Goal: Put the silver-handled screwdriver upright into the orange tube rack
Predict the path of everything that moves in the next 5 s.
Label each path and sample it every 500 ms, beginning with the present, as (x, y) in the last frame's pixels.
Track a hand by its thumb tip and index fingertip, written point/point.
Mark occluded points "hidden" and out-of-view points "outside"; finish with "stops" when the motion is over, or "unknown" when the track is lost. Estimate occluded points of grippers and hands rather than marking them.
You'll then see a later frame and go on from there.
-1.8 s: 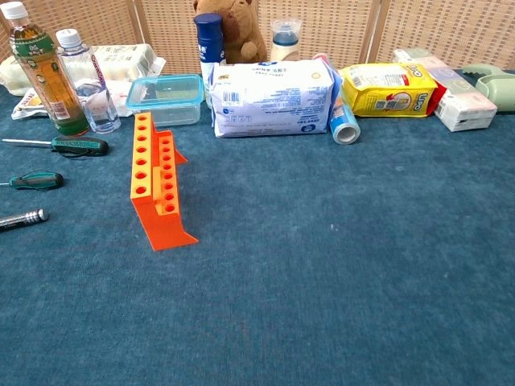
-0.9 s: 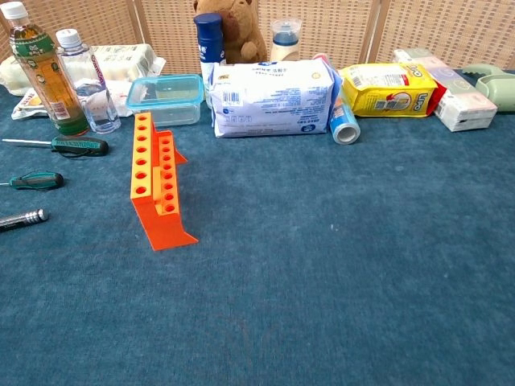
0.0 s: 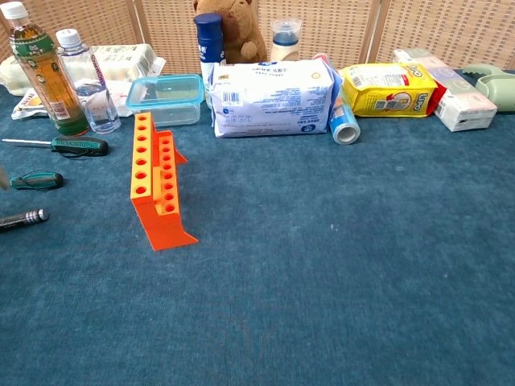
silver and black screwdriver: (10, 222) (10, 222) (10, 222) (10, 222) (10, 221) (10, 216) (12, 195) (25, 173) (22, 146) (28, 123) (42, 124)
five-fingered robot hand: (0, 219)/(6, 187) (10, 225)/(21, 200) (15, 227)/(27, 207) (19, 227)/(32, 211) (19, 227)/(33, 212) (17, 221)/(32, 205) (10, 197)/(27, 180) (1, 160)/(15, 144) (0, 127)/(2, 106) (0, 100)/(0, 76) (0, 95)/(6, 71)

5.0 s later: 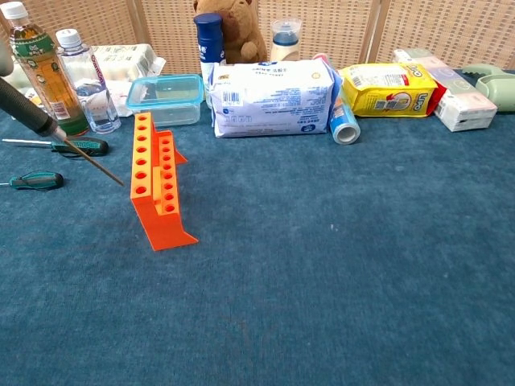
silver and black screwdriver: (42, 124) (53, 123) (64, 125) (73, 124) (92, 128) (112, 136) (128, 148) (135, 160) (135, 168) stops
five-fingered robot hand: (0, 95)/(6, 71) (8, 102)/(29, 79) (26, 110)/(51, 88) (40, 109)/(63, 87) (64, 114)/(85, 94) (89, 121)/(109, 103) (105, 130)/(126, 115) (114, 141)/(134, 127) (114, 150)/(133, 136) stops

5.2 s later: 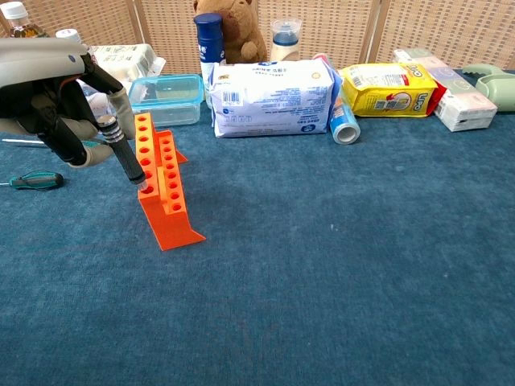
silver and black screwdriver: (132, 168) (154, 171) (154, 171) (154, 171) (154, 171) (154, 171) (154, 171) (152, 171) (149, 172) stops
five-fingered robot hand: (112, 149)/(130, 137) (115, 157)/(144, 112) (107, 153)/(144, 84) (94, 169)/(153, 75) (87, 177)/(163, 89) (85, 175)/(163, 98) (91, 182)/(167, 114) (96, 189)/(170, 125) (88, 192)/(163, 129) (82, 186)/(159, 122) (96, 189)/(172, 126)

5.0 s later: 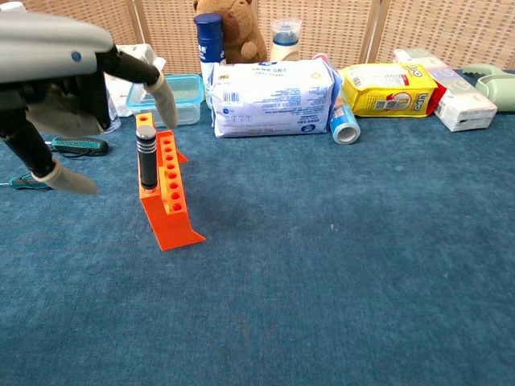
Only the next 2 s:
five-fingered robot hand: (96, 189)/(172, 126) (85, 197)/(160, 134) (62, 179)/(138, 116) (62, 149)/(137, 80) outside

